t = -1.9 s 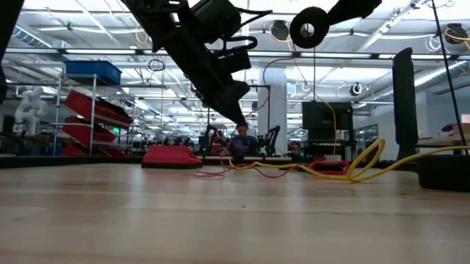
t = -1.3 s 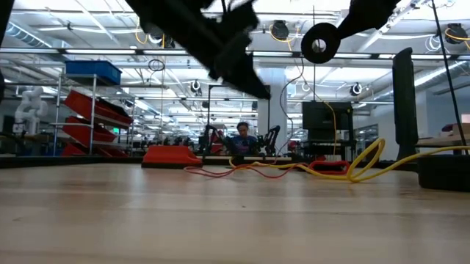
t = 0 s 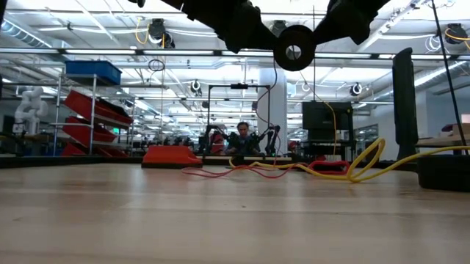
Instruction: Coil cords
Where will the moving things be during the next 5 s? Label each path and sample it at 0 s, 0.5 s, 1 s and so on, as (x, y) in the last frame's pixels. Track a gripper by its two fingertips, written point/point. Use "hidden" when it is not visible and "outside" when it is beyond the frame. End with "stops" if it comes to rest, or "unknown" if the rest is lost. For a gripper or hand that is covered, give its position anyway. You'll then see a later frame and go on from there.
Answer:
black wire spool: (295, 48) (294, 48) (292, 47) (289, 43) (287, 41) (287, 46) (286, 48) (288, 44) (289, 41) (296, 32) (301, 36)
thin red cord: (258, 142) (257, 142) (256, 142) (255, 141) (254, 141) (252, 141) (251, 141) (251, 140) (250, 139) (250, 135) (251, 132)
robot's left gripper: (277, 40)/(281, 45) (278, 40)/(281, 44) (276, 33)/(279, 38) (273, 40)/(275, 45) (275, 40)/(275, 40) (274, 43)/(274, 44) (273, 47)/(273, 47) (273, 47)/(273, 47) (265, 50)/(268, 56) (269, 48)/(274, 50) (273, 46)/(274, 46)
robot's right gripper: (308, 43)/(308, 43) (307, 43)/(307, 43) (307, 43)/(307, 43) (298, 31)/(298, 31) (298, 35)/(298, 35) (303, 48)/(303, 47) (301, 58)/(300, 57) (299, 59)/(299, 59) (302, 49)/(302, 49) (310, 38)/(310, 38) (315, 44)/(315, 44)

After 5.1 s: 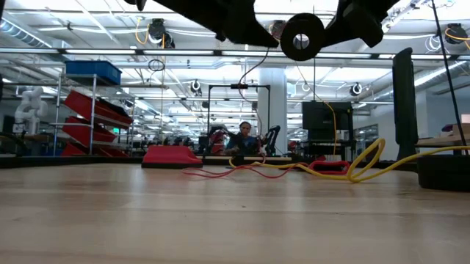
black wire spool: (303, 37) (294, 32) (294, 33) (300, 43) (305, 56) (302, 57) (301, 49) (302, 41) (304, 32) (303, 30) (302, 27)
thin red cord: (251, 131) (261, 136) (262, 142) (255, 141) (258, 128) (259, 136) (257, 147) stops
robot's left gripper: (276, 42)/(276, 42) (297, 19)/(297, 19) (290, 57)/(290, 57) (254, 84)/(254, 84) (270, 26)/(270, 26) (281, 37)/(281, 37) (246, 114)/(246, 114) (255, 107)/(260, 109) (272, 62)/(285, 60) (268, 55)/(283, 49) (273, 51)/(282, 50)
robot's right gripper: (317, 45)/(317, 45) (310, 46)/(310, 46) (294, 32)/(294, 32) (313, 48)/(313, 48) (321, 66)/(321, 66) (314, 64)/(314, 64) (317, 55)/(317, 55) (320, 49)/(320, 49) (319, 44)/(319, 44) (315, 35)/(315, 35) (315, 36)/(315, 36)

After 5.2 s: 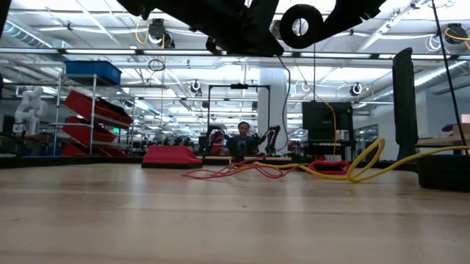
black wire spool: (302, 26) (300, 27) (299, 30) (297, 32) (297, 34) (303, 41) (305, 48) (302, 47) (299, 42) (299, 33) (298, 26)
thin red cord: (257, 150) (256, 149) (256, 144) (256, 139) (258, 148) (254, 150) (251, 143) (250, 144) (249, 158) stops
robot's left gripper: (273, 51)/(281, 50) (272, 54)/(280, 54) (272, 49)/(272, 49) (287, 13)/(287, 13) (298, 61)/(298, 61) (253, 88)/(253, 88) outside (267, 75)/(267, 75) (242, 113)/(243, 114) (263, 72)/(275, 71) (269, 52)/(283, 49)
robot's right gripper: (315, 40)/(315, 40) (314, 41)/(314, 41) (315, 43)/(315, 43) (312, 45)/(312, 45) (311, 46)/(311, 46) (318, 52)/(318, 52) (321, 60)/(321, 60) (312, 53)/(312, 53) (311, 50)/(311, 50) (316, 47)/(316, 47) (313, 40)/(313, 40)

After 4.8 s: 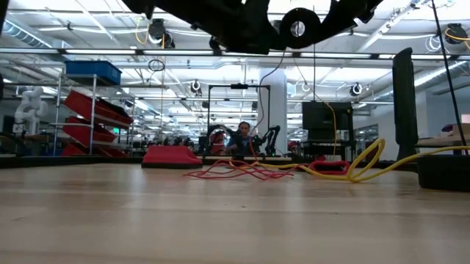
black wire spool: (300, 28) (296, 24) (290, 27) (293, 31) (300, 42) (291, 34) (303, 44) (312, 54) (305, 49) (302, 39) (303, 29)
thin red cord: (247, 156) (246, 156) (245, 156) (246, 154) (250, 148) (251, 150) (247, 153) (249, 147) (249, 152) (247, 158) (246, 158)
robot's left gripper: (268, 49)/(284, 45) (274, 50)/(285, 45) (272, 51)/(281, 49) (272, 51)/(273, 51) (280, 24)/(280, 24) (300, 32)/(300, 32) (272, 86)/(272, 86) (257, 38)/(257, 38) (272, 55)/(272, 55) (248, 109)/(250, 111) (284, 46)/(299, 39)
robot's right gripper: (313, 41)/(313, 41) (309, 36)/(309, 36) (304, 41)/(304, 41) (305, 43)/(305, 43) (319, 58)/(319, 58) (298, 39)/(298, 39) (305, 41)/(305, 41) (335, 65)/(335, 65) (317, 57)/(317, 57) (315, 48)/(315, 48) (319, 37)/(319, 37)

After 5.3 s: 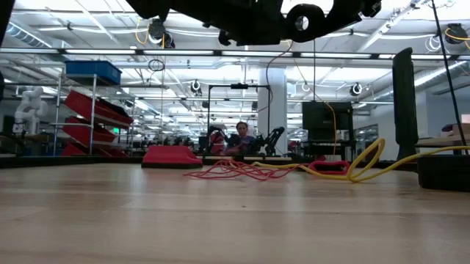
black wire spool: (304, 23) (298, 18) (295, 22) (302, 36) (297, 33) (295, 32) (307, 47) (304, 45) (290, 27) (291, 25) (290, 16)
thin red cord: (246, 158) (243, 158) (242, 158) (241, 155) (243, 153) (244, 153) (244, 151) (245, 148) (245, 159) stops
robot's left gripper: (279, 38)/(296, 34) (275, 47)/(289, 46) (276, 51)/(286, 51) (280, 50)/(280, 50) (297, 13)/(297, 13) (281, 68)/(281, 68) (263, 51)/(263, 51) (291, 20)/(291, 20) (268, 100)/(269, 100) (281, 68)/(292, 66) (271, 51)/(285, 49)
robot's right gripper: (318, 35)/(318, 35) (311, 32)/(311, 32) (307, 36)/(307, 36) (311, 40)/(311, 40) (320, 57)/(320, 57) (298, 34)/(298, 34) (330, 64)/(330, 64) (316, 52)/(316, 52) (302, 37)/(302, 37) (304, 38)/(304, 38) (301, 29)/(301, 29)

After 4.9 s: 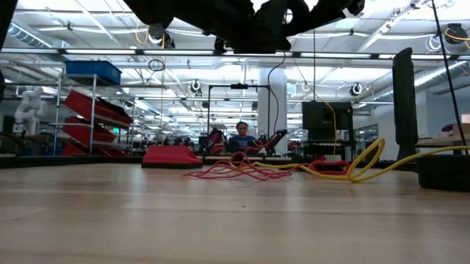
black wire spool: (290, 17) (290, 15) (296, 23) (297, 38) (302, 45) (306, 52) (303, 51) (291, 37) (292, 36) stops
thin red cord: (248, 158) (248, 158) (248, 157) (247, 150) (245, 150) (243, 149) (242, 152) (241, 158) stops
robot's left gripper: (275, 48)/(288, 46) (281, 48)/(289, 46) (279, 44)/(279, 44) (285, 11)/(285, 11) (286, 64)/(286, 64) (258, 66)/(258, 66) (276, 5)/(276, 5) (273, 89)/(273, 89) (253, 113)/(257, 115) (266, 63)/(279, 63) (268, 48)/(282, 48)
robot's right gripper: (301, 30)/(301, 30) (302, 28)/(302, 28) (308, 37)/(308, 37) (312, 48)/(312, 48) (296, 34)/(296, 34) (317, 55)/(317, 55) (322, 62)/(322, 62) (305, 48)/(305, 48) (306, 46)/(306, 46) stops

